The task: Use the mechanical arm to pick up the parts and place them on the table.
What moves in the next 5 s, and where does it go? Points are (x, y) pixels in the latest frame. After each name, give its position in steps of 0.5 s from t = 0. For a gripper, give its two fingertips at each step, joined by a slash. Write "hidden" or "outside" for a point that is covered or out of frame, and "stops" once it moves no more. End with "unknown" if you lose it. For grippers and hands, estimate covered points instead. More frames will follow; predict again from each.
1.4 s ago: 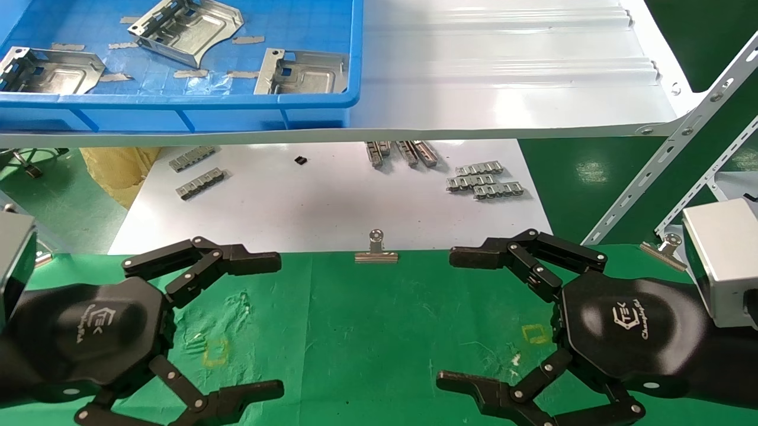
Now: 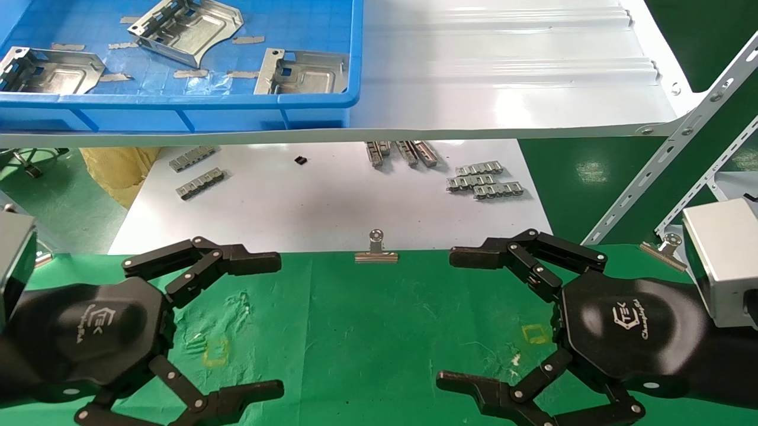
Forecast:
robot's left gripper: (295, 378)/(291, 273) (295, 378)/(291, 273) (295, 378)/(291, 273) (295, 378)/(291, 273) (295, 378)/(291, 273) (295, 378)/(291, 273) (295, 378)/(291, 273) (295, 378)/(291, 273) (292, 354)/(286, 251) (247, 65)/(209, 7) (195, 5)/outside
robot's right gripper: (509, 357)/(505, 259) (509, 357)/(505, 259) (509, 357)/(505, 259) (509, 357)/(505, 259) (509, 357)/(505, 259) (509, 357)/(505, 260) (503, 350)/(501, 263) (492, 329)/(491, 277) (486, 310)/(486, 293) stops

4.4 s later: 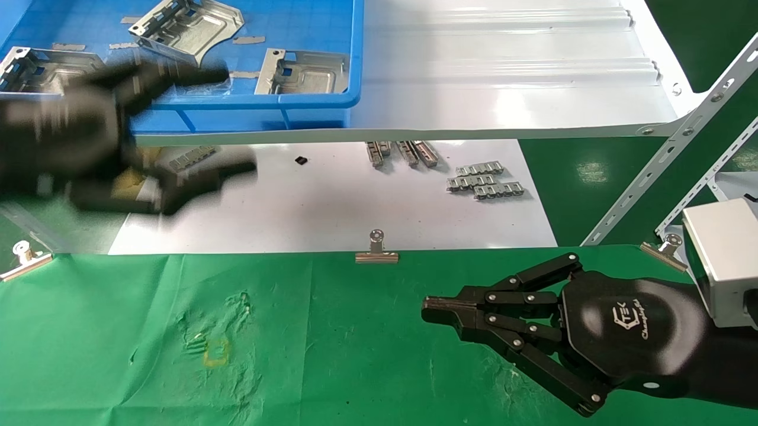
stamped metal bracket plate: (188, 27) (188, 27) (188, 27) (188, 27) (189, 25) (240, 4) (295, 105) (214, 327) (214, 355) (214, 377) (214, 377)
robot's left gripper: (264, 131)/(234, 64) outside (188, 14)/outside (179, 15)/outside (177, 2)/outside outside (271, 76)/(269, 64) (229, 279)/(230, 270) (219, 328)/(221, 319) (226, 305)/(227, 289) (222, 289)/(217, 250)
robot's right gripper: (486, 304)/(486, 299) (486, 304)/(486, 299) (486, 310)/(486, 293) (492, 330)/(491, 277) (503, 350)/(500, 264) (509, 357)/(505, 259) stops

